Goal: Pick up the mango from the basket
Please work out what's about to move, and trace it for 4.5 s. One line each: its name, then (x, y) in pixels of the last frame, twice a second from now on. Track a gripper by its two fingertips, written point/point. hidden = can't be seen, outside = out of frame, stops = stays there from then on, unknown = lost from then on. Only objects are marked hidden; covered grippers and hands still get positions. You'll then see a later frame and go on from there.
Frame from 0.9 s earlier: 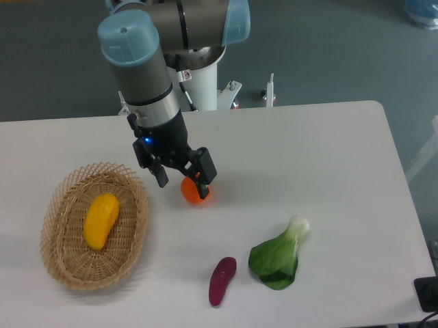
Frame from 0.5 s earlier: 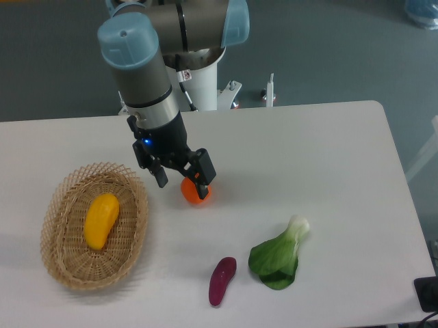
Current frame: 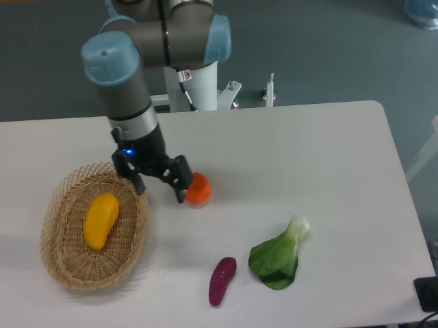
yellow mango: (101, 221) (101, 221) (101, 221) (101, 221) (100, 222) (118, 221) (161, 218) (242, 199) (294, 188) (300, 187)
gripper: (183, 199)/(144, 193) (134, 213)/(96, 204) (120, 219)/(84, 207) (117, 220)/(84, 207) (114, 220)/(88, 210) (110, 220)/(89, 212) (168, 214)/(143, 208) (285, 190)/(259, 184) (314, 184)/(288, 177) (315, 186)/(288, 180)

